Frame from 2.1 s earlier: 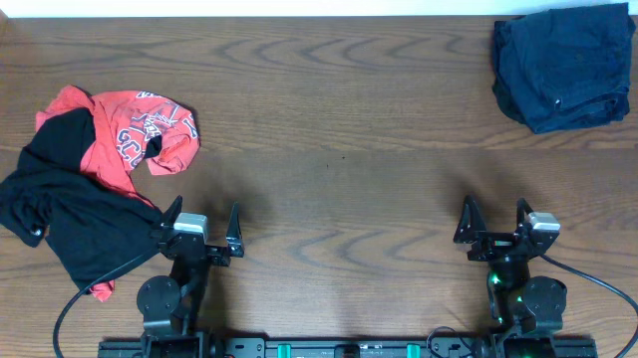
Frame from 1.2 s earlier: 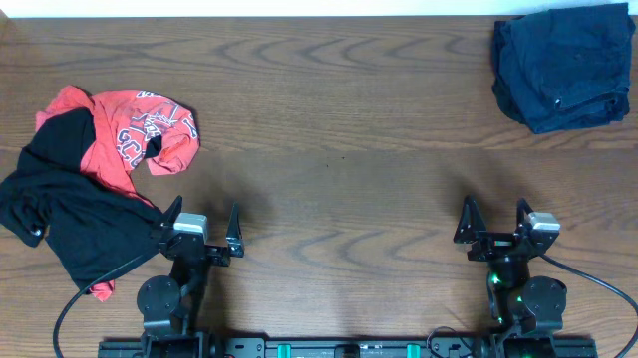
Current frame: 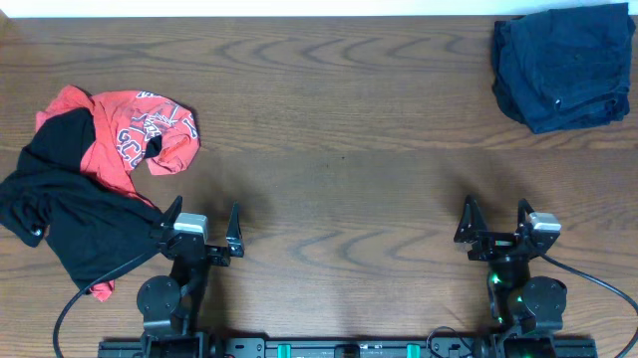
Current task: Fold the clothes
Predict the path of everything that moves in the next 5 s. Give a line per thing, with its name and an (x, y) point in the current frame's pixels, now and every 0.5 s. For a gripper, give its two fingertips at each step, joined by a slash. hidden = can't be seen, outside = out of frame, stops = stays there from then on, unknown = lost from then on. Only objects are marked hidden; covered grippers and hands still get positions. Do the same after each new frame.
robot's left gripper: (186, 197)/(238, 204) (186, 197)/(238, 204) (186, 197)/(238, 204) (183, 187)/(236, 194) (179, 163)/(232, 167) (182, 144)/(232, 143) (186, 122)/(233, 120) (155, 142)/(200, 131) (157, 152)/(198, 143) (162, 149)/(191, 143) (178, 155)/(184, 154)
robot's right gripper: (470, 197)/(519, 200) (472, 196)/(521, 200) (473, 191)/(524, 190) (467, 187)/(518, 182) (452, 152)/(503, 145) (428, 134)/(472, 131) (416, 126)/(455, 121) (410, 127)/(447, 121) (421, 124)/(455, 119) stops

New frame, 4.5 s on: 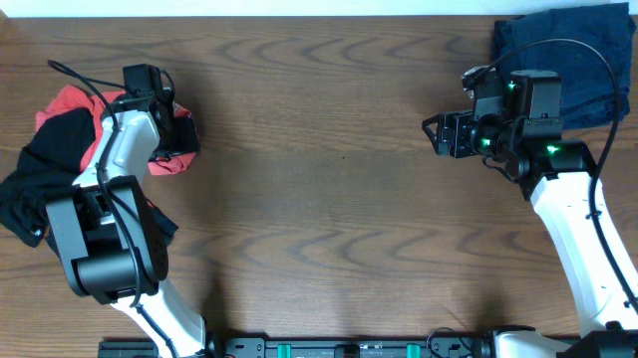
red printed T-shirt: (122, 145) (121, 144) (113, 130) (85, 80) (60, 113) (188, 96) (317, 79) (301, 123) (301, 116) (301, 107) (305, 107)
black garment: (76, 201) (76, 201) (80, 195) (95, 172) (96, 165) stops
robot's left gripper: (162, 149)/(191, 143) (177, 155)/(186, 154) (153, 105)/(154, 105) outside outside outside (275, 14)/(276, 14) (287, 51)/(288, 51) (289, 41)/(291, 41) (285, 28)/(287, 28) (283, 30)/(285, 30)
robot's right gripper: (424, 124)/(456, 119) (424, 123)/(457, 119) (424, 122)/(458, 117) (425, 125)/(457, 120) (424, 128)/(455, 123) (418, 128)/(446, 123) (431, 131)/(459, 123) (408, 142)/(434, 131) (345, 160)/(367, 136) (322, 172)/(340, 151) (329, 143)/(348, 127)

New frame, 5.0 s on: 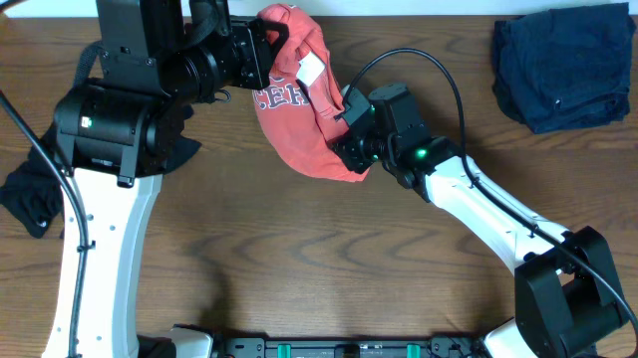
red printed T-shirt: (305, 107) (305, 108) (305, 109) (300, 111) (330, 110) (401, 162) (439, 214) (413, 204) (382, 207) (371, 206) (371, 204)
robot's left gripper: (283, 30)/(285, 30) (283, 32)/(284, 32) (282, 35)/(283, 35) (207, 53)/(208, 53) (211, 36)/(214, 36) (235, 63)/(252, 72) (199, 76)/(220, 77) (196, 71)/(216, 70) (197, 69)/(217, 67) (205, 80)/(224, 77) (235, 109)/(262, 109)
robot's right gripper: (329, 143)/(348, 127) (337, 134)/(359, 116) (340, 128)/(340, 128) (406, 79)/(406, 79) (479, 99)/(479, 99) (537, 129)/(537, 129) (449, 100)/(449, 100) (329, 95)/(329, 95) (270, 120)/(272, 119) (295, 99)/(321, 87) (383, 86)/(418, 80)

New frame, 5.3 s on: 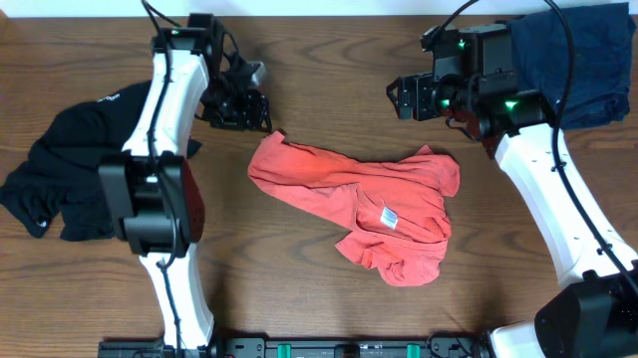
red printed T-shirt: (371, 204) (371, 204) (371, 204) (371, 204) (370, 201) (356, 179) (298, 122) (266, 112) (263, 109) (265, 109) (338, 89)
robot's left gripper: (247, 128)/(270, 130) (263, 136)/(285, 142) (269, 143)/(287, 148) (274, 138)/(283, 141) (269, 132)/(270, 132) (252, 63)/(253, 63) outside outside outside outside outside
robot's right gripper: (389, 90)/(426, 83) (390, 90)/(428, 83) (390, 91)/(427, 84) (390, 91)/(427, 84) (390, 91)/(427, 84) (385, 89)/(420, 79) (375, 85)/(409, 71) (363, 91)/(394, 75) (324, 118)/(351, 92) (310, 128)/(310, 128) (443, 60)/(443, 60)

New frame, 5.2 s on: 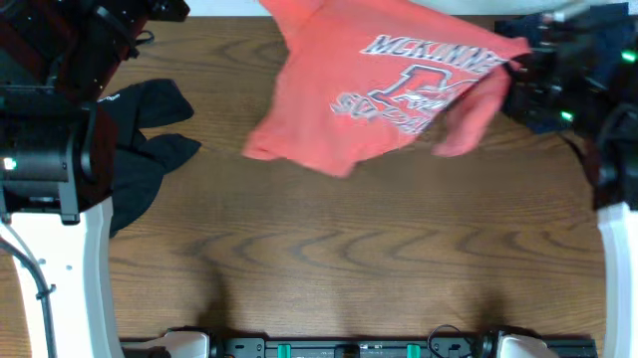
red printed T-shirt: (374, 80) (412, 112) (371, 133) (295, 144) (273, 146) (284, 157) stops
robot's left gripper: outside outside outside outside outside (153, 40)/(154, 40) (146, 54)/(147, 54) (148, 60)/(149, 59) stops
robot's right gripper: (508, 54)/(508, 54) (533, 77)/(533, 77) (394, 117)/(394, 117) (278, 195)/(279, 193) (280, 178)/(292, 159) (336, 103)/(361, 88) (347, 108)/(373, 102) (339, 110)/(360, 106) (342, 114)/(359, 112) (340, 119)/(354, 118) (344, 118)/(344, 118)

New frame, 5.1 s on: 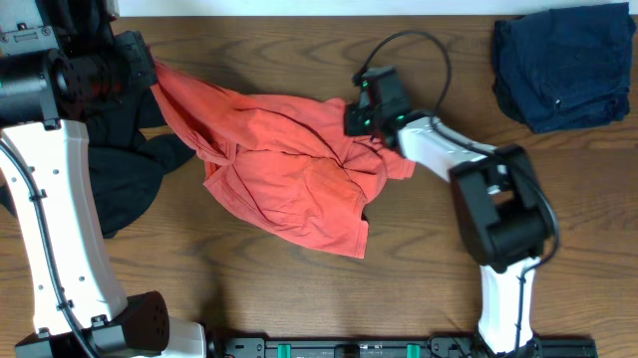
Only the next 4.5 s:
red printed T-shirt: (286, 160) (292, 162) (298, 165) (304, 167) (302, 167) (301, 167) (302, 167) (303, 167) (305, 167) (311, 167)
robot's right gripper: (351, 113)/(351, 113) (425, 83)/(425, 83) (371, 181)/(371, 181) (399, 192)/(410, 194) (378, 154)/(409, 153) (371, 169)/(402, 156) (384, 174)/(387, 171) (414, 173)/(414, 173) (442, 167)/(442, 167) (451, 171)/(474, 173)

